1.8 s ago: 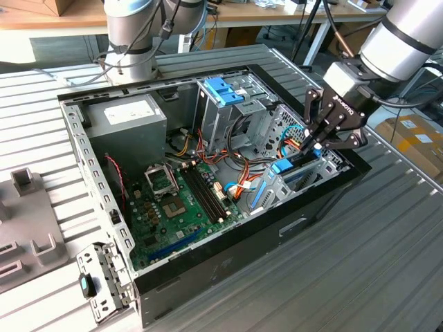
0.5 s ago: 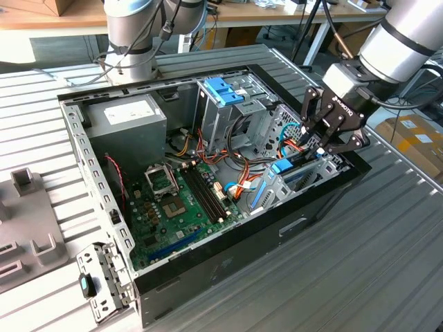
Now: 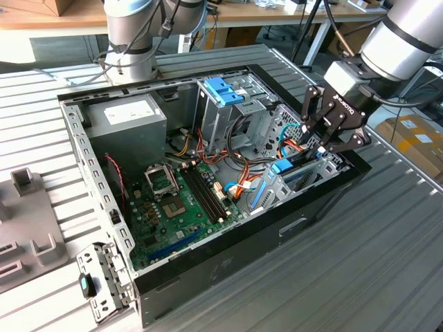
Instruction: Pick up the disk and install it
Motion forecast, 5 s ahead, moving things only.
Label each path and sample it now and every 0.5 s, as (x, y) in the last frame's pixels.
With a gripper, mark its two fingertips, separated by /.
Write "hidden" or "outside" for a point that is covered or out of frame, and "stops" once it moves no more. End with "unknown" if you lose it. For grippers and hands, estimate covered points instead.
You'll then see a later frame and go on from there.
gripper: (304, 144)/(313, 154) (305, 143)/(314, 153) (305, 142)/(314, 152) (306, 141)/(315, 152) (306, 140)/(315, 151) (307, 139)/(316, 150) (308, 138)/(317, 149) (308, 137)/(317, 148) (309, 136)/(318, 147) (312, 140)/(314, 142) (314, 141)/(315, 141)

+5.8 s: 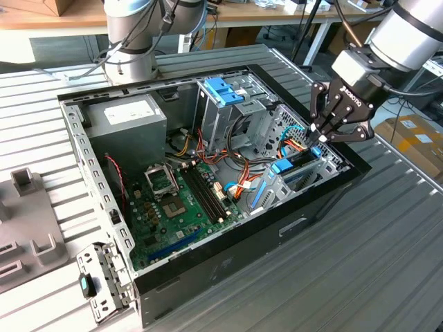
gripper: (312, 144)/(312, 144) (310, 147)/(310, 147) (309, 149)/(309, 150) (309, 148)/(309, 148) (312, 143)/(312, 144) (315, 138)/(316, 138) (316, 136)/(316, 137) (317, 135)/(317, 135) (320, 133)/(320, 133) (323, 132)/(323, 132) (324, 131)/(324, 131)

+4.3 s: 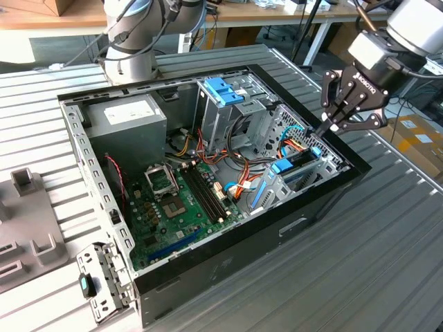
gripper: (322, 132)/(322, 133) (324, 131)/(324, 132) (325, 131)/(326, 131) (328, 130)/(328, 130) (328, 130)/(328, 130) (328, 130)/(329, 130) (322, 121)/(336, 137) (322, 122)/(335, 137) (321, 122)/(334, 138) (318, 123)/(332, 139) (314, 122)/(327, 138)

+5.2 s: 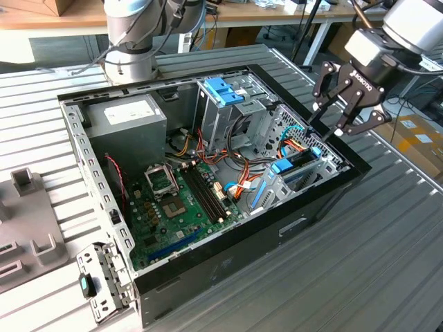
gripper: (312, 122)/(326, 138) (310, 122)/(323, 138) (306, 124)/(320, 140) (305, 125)/(319, 141) (305, 126)/(318, 142) (304, 126)/(318, 142) (304, 127)/(317, 143) (304, 127)/(317, 143) (308, 132)/(313, 138) stops

